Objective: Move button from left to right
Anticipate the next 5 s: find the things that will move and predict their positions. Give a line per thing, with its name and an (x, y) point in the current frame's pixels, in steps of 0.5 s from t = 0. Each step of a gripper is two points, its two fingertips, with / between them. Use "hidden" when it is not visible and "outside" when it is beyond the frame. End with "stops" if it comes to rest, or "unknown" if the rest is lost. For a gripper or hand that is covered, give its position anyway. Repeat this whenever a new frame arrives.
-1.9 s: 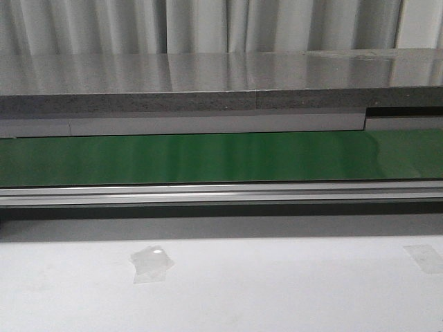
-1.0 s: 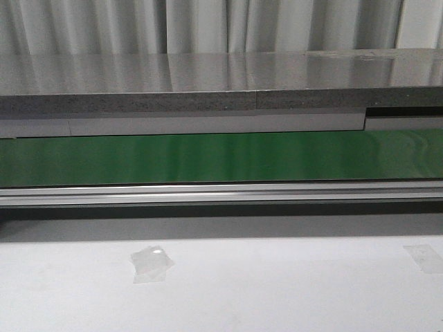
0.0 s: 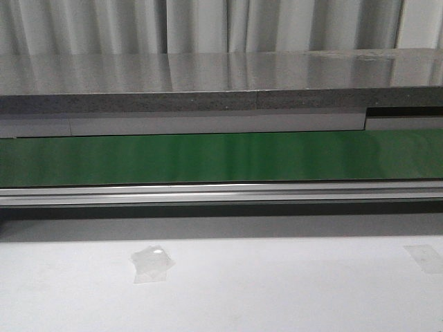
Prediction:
yellow and black push button: hidden hidden hidden hidden (11, 151) (42, 151) (75, 150) (108, 150) (141, 149) (173, 149) (205, 148)

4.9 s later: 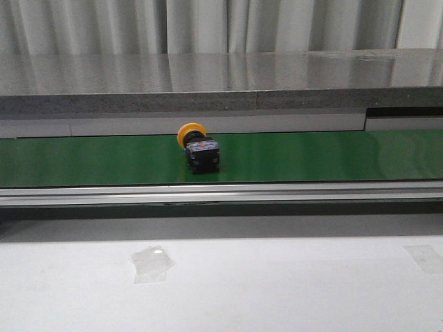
yellow and black push button: (199, 148) (231, 147) (263, 146) (297, 145) (331, 145) (362, 144) (386, 143) (394, 143) (391, 124) hidden hidden
robot's right gripper: outside outside outside outside (438, 75)/outside (400, 111)/(438, 112) (391, 139)/(427, 139) (395, 151)/(420, 150) (400, 77)/(424, 78) outside outside

